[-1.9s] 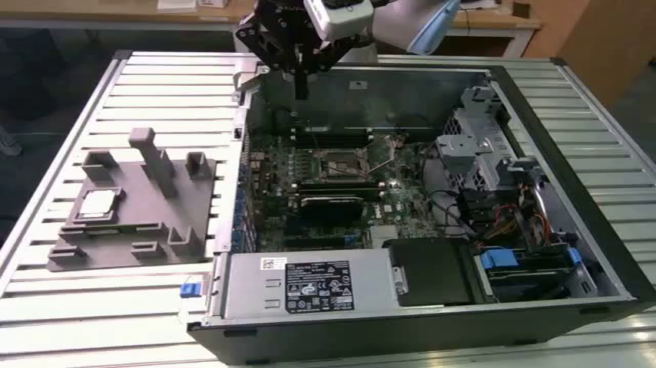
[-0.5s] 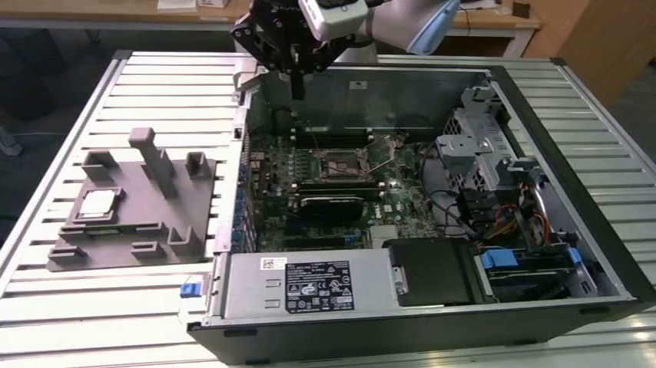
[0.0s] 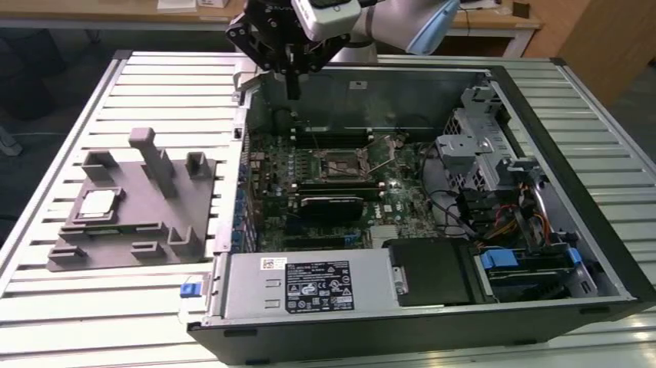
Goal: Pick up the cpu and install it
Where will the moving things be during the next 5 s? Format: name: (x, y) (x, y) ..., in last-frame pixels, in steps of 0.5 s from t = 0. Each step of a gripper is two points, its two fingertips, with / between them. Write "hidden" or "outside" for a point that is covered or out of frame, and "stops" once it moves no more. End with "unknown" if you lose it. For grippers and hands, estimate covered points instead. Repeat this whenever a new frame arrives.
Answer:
gripper: (294, 105)/(294, 105) (290, 105)/(289, 105) (287, 105)/(286, 105) (284, 105)/(283, 105) (281, 105)/(281, 105) (279, 105)/(278, 105) (276, 105)/(276, 105) (274, 106)/(273, 106) (271, 106)/(271, 106) stops

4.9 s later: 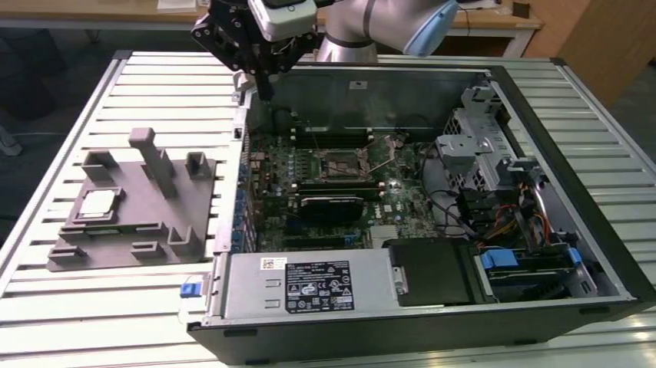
gripper: (268, 106)/(267, 106) (265, 106)/(265, 106) (263, 106)/(263, 106) (261, 106)/(261, 106) (258, 106)/(258, 106) (255, 106)/(254, 106) (250, 106)/(249, 106) (244, 107)/(243, 107) (233, 107)/(232, 107) (224, 108)/(224, 108) (213, 108)/(213, 108)

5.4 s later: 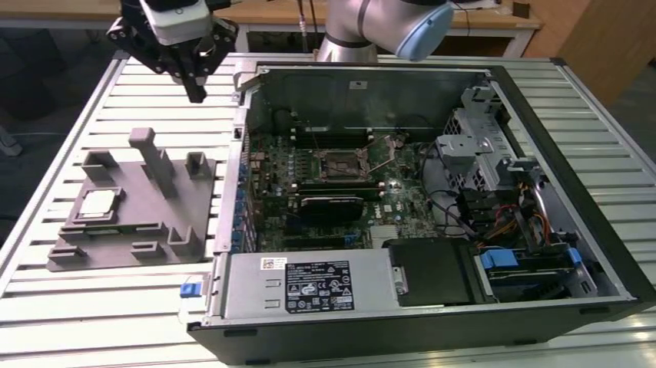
gripper: (202, 109)/(201, 109) (188, 109)/(188, 109) (177, 110)/(177, 110) (169, 111)/(169, 111) (161, 111)/(161, 111) (152, 112)/(152, 112) (143, 113)/(142, 113) (134, 113)/(134, 113) (125, 114)/(125, 114) (116, 114)/(115, 114) (108, 115)/(107, 115)

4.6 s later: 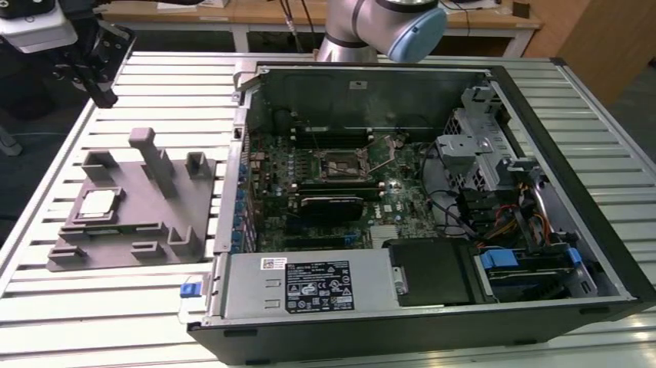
gripper: (114, 114)/(114, 114) (106, 115)/(106, 115) (98, 115)/(98, 115) (91, 116)/(90, 116) (83, 116)/(82, 116) (74, 117)/(74, 117) (66, 118)/(66, 118) (58, 119)/(57, 119) (51, 119)/(50, 119) (45, 120)/(44, 120) (42, 121)/(42, 121)

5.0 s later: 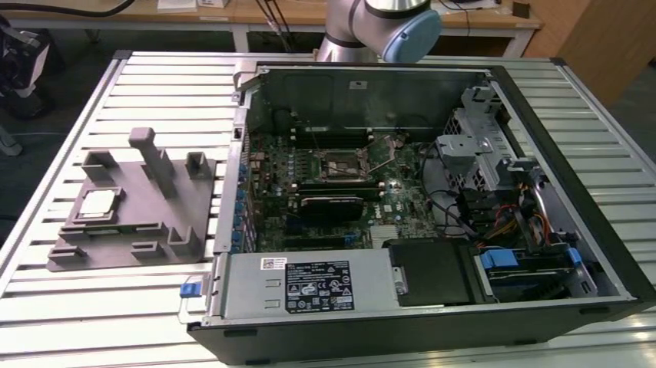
gripper: (42, 121)/(42, 121) (42, 121)/(42, 121) (43, 122)/(43, 122) (45, 124)/(45, 124) (48, 128)/(47, 128) (57, 131)/(43, 131) (67, 134)/(38, 134) (76, 136)/(32, 136) (81, 140)/(33, 141) (84, 143)/(37, 145) (86, 147)/(39, 148)

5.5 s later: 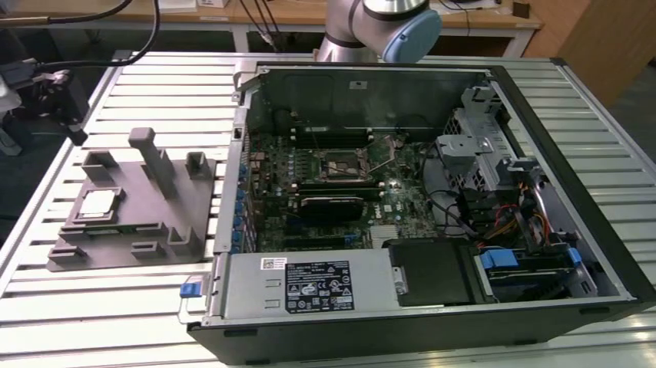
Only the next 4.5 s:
gripper: (87, 150)/(40, 152) (88, 154)/(42, 155) (89, 156)/(43, 158) (90, 158)/(45, 160) (91, 160)/(46, 162) (92, 163)/(47, 164) (94, 165)/(49, 167) (95, 168)/(51, 170) (97, 170)/(53, 172) (98, 174)/(54, 176)

